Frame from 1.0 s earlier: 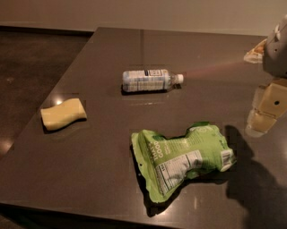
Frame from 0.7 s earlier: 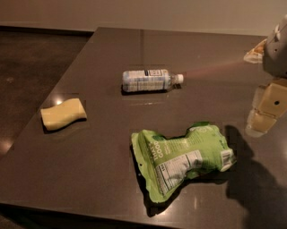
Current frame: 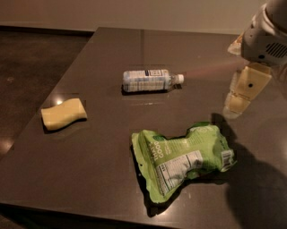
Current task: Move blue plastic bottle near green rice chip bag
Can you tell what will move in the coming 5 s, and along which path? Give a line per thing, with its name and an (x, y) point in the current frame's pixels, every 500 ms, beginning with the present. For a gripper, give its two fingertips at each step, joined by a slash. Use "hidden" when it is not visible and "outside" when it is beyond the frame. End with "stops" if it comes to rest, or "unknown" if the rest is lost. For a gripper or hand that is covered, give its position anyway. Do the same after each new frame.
blue plastic bottle: (152, 81) (152, 81) (152, 81) (152, 81) (152, 81) (152, 81) (152, 81) (152, 81) (153, 83) (160, 88) (167, 95)
robot gripper: (230, 115)/(229, 50) (210, 102)/(216, 44) (193, 92)/(203, 42) (182, 89)/(193, 43) (173, 90)/(184, 46) (165, 93)/(176, 50) (160, 93)/(169, 53) (159, 92)/(165, 59) (164, 87)/(166, 74) (173, 91)/(171, 78) (183, 99)/(177, 83)

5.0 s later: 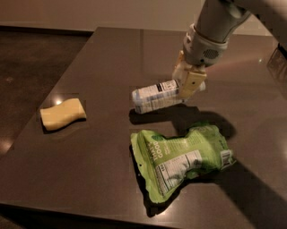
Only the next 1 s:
blue plastic bottle: (167, 95) (170, 106) (171, 112)
robot gripper: (183, 99)/(177, 83) (190, 107)/(179, 89) (193, 113)/(177, 91)

